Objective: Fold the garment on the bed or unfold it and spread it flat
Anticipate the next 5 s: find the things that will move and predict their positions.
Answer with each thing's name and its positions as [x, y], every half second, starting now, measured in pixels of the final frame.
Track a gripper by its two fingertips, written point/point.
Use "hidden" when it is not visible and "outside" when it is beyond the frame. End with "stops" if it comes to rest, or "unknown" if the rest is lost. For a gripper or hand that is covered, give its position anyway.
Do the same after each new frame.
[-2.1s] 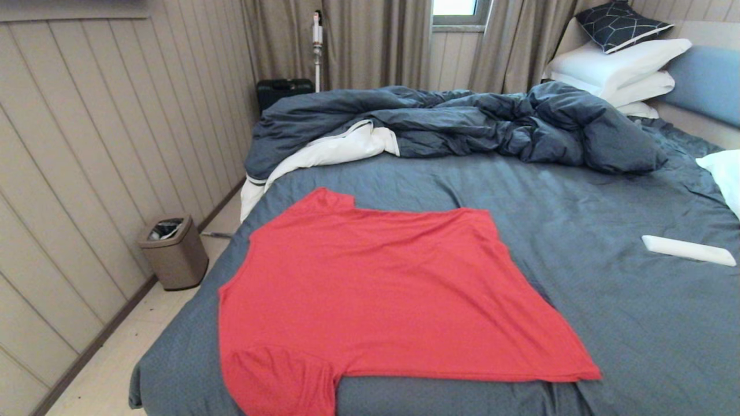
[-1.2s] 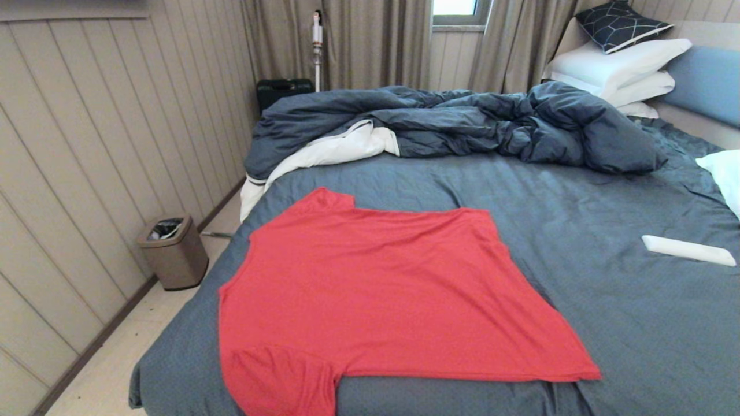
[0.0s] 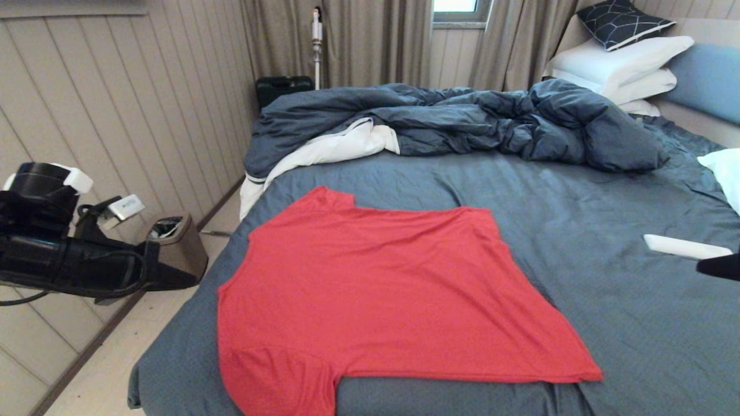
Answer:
robot's left gripper: [184, 294]/[193, 290] [192, 320]/[222, 306] [205, 338]/[242, 323] [216, 335]/[248, 322] [235, 335]/[236, 335] stops
robot's right gripper: [694, 269]/[696, 270] [681, 267]/[683, 268] [672, 284]/[675, 285] [670, 286]/[673, 287] [672, 299]/[674, 300] [636, 364]/[643, 367] [596, 370]/[638, 390] [570, 358]/[619, 382] [555, 361]/[607, 385] [572, 373]/[589, 380] [588, 379]/[589, 380]

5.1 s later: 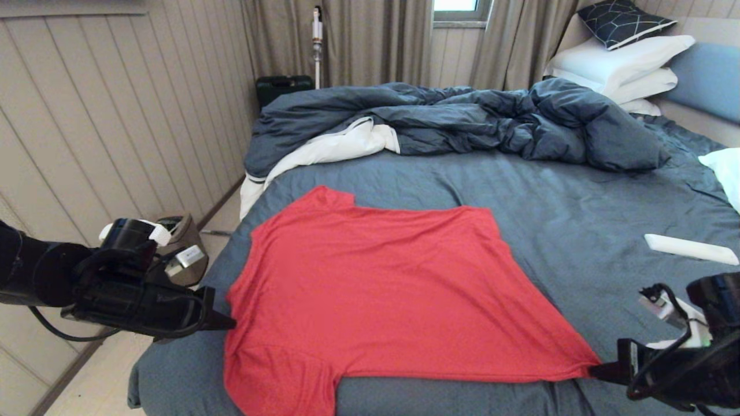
red T-shirt: [382, 298] [383, 299] [384, 301] [385, 308] [387, 319] [386, 322] [381, 303] [377, 292] stops
robot's left gripper: [230, 334]/[231, 334] [219, 346]/[220, 346] [210, 340]/[211, 339] [201, 340]/[202, 340] [187, 363]/[188, 362] [181, 366]/[182, 366] [200, 306]/[200, 306] [219, 290]/[220, 289] [227, 285]/[228, 285] [217, 291]/[236, 282] [187, 317]/[221, 300]
robot's right gripper: [592, 378]/[594, 379] [616, 385]/[618, 386] [628, 402]/[630, 402] [641, 415]/[643, 415] outside outside [637, 355]/[638, 356] [597, 326]/[599, 327] [580, 323]/[581, 323] [565, 316]/[595, 331] [575, 312]/[618, 333]

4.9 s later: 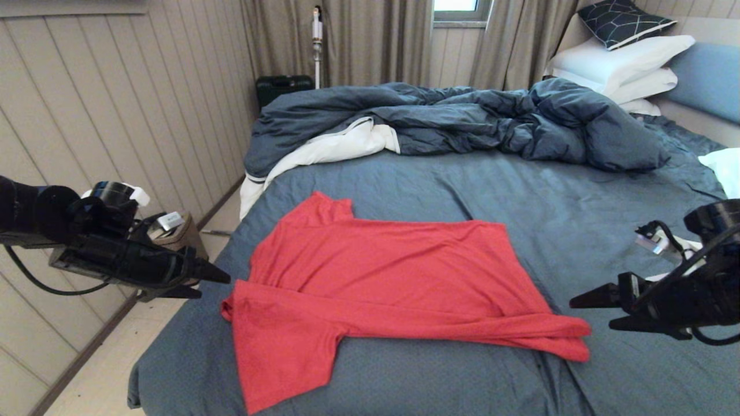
red T-shirt: [377, 291] [377, 291] [377, 291] [377, 291] [377, 291] [378, 291] [378, 291] [379, 290] [383, 286] [389, 281] [392, 277]
robot's left gripper: [197, 304]/[228, 288] [168, 375]/[195, 365] outside [200, 406]/[222, 407] [212, 388]/[250, 387] [228, 382]/[271, 384] [241, 379]/[271, 380] [257, 375]/[258, 375] [270, 318]/[271, 318] [286, 260]/[287, 259] [296, 240]/[296, 240]
robot's right gripper: [571, 310]/[611, 329] [601, 339]/[625, 351] [631, 365]/[633, 366] [642, 361]/[644, 362] [641, 356]/[643, 357] [642, 350]/[644, 351] [642, 346]/[644, 347] [642, 345]/[643, 345] [642, 347]/[643, 348] [634, 345]/[636, 346] [627, 347]/[629, 348]

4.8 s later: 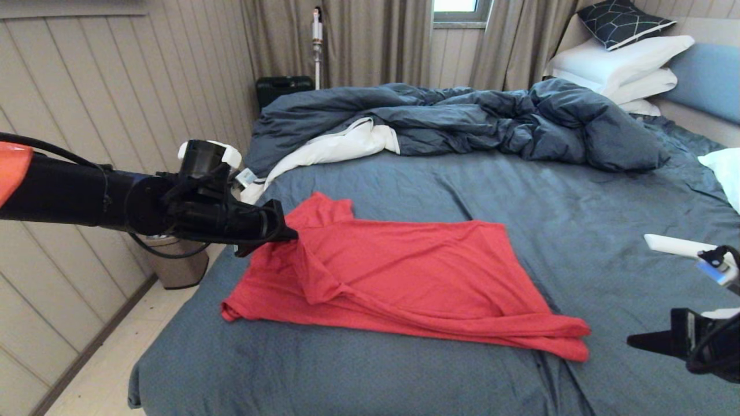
robot's left gripper: [294, 243]/[295, 243] [291, 238]/[292, 237] [286, 240]/[287, 239] [280, 255]/[288, 252] [257, 255]/[287, 242] [208, 322]/[252, 304] [180, 356]/[232, 334] [179, 357]/[231, 334] [181, 357]/[224, 341] [184, 362]/[185, 361] [161, 392]/[162, 392]
robot's right gripper: [629, 346]/[631, 347] [627, 349]/[629, 350] [626, 351]/[628, 351] [626, 355]/[627, 355] [626, 354]/[628, 355] [611, 346]/[612, 347] [580, 331]/[581, 331] [573, 329]/[575, 330] stops

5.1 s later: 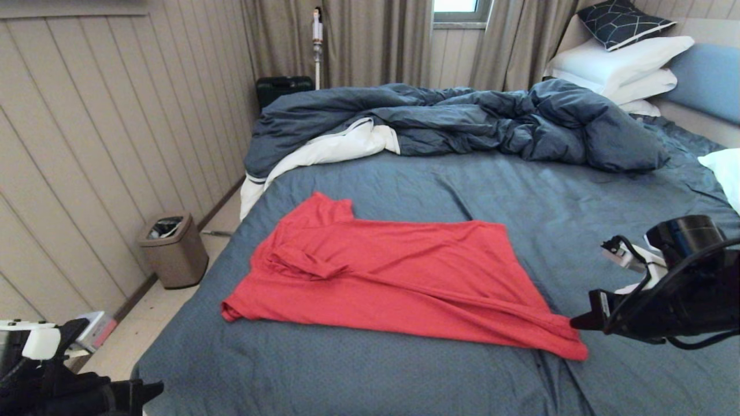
robot's left gripper: [157, 397]/[159, 396] outside outside outside outside outside outside outside stops
robot's right gripper: [572, 329]/[573, 329] [576, 328]/[578, 328] [577, 329]/[578, 329] [578, 334]/[597, 337] [562, 332]/[605, 337] [549, 331]/[597, 337] [543, 333]/[594, 340] [538, 330]/[589, 337] [543, 329]/[571, 332] [552, 329]/[554, 329] [546, 288]/[547, 288]

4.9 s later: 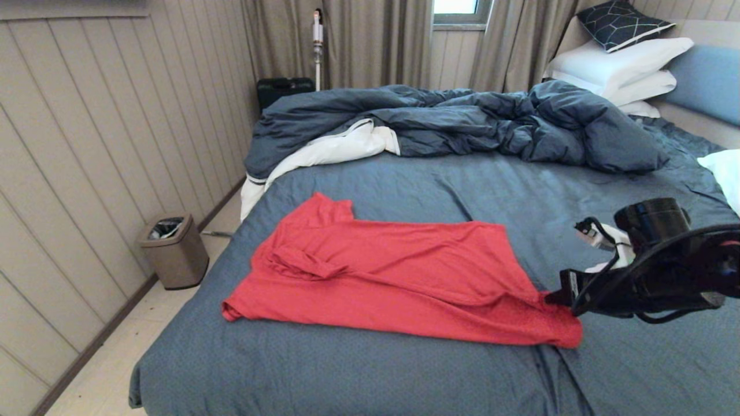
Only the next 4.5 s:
robot's left gripper: outside outside outside outside outside outside outside [90, 392]/[99, 392] [186, 310]/[220, 304] [216, 303]/[256, 296]
robot's right gripper: [548, 304]/[550, 304] [546, 278]/[548, 278] [540, 261]/[541, 261] [527, 267]/[534, 268] [520, 266]/[553, 274] [556, 286]/[560, 287] [569, 290]/[571, 291] [583, 304]/[585, 305] [593, 302]/[595, 303] [578, 306]/[580, 307]

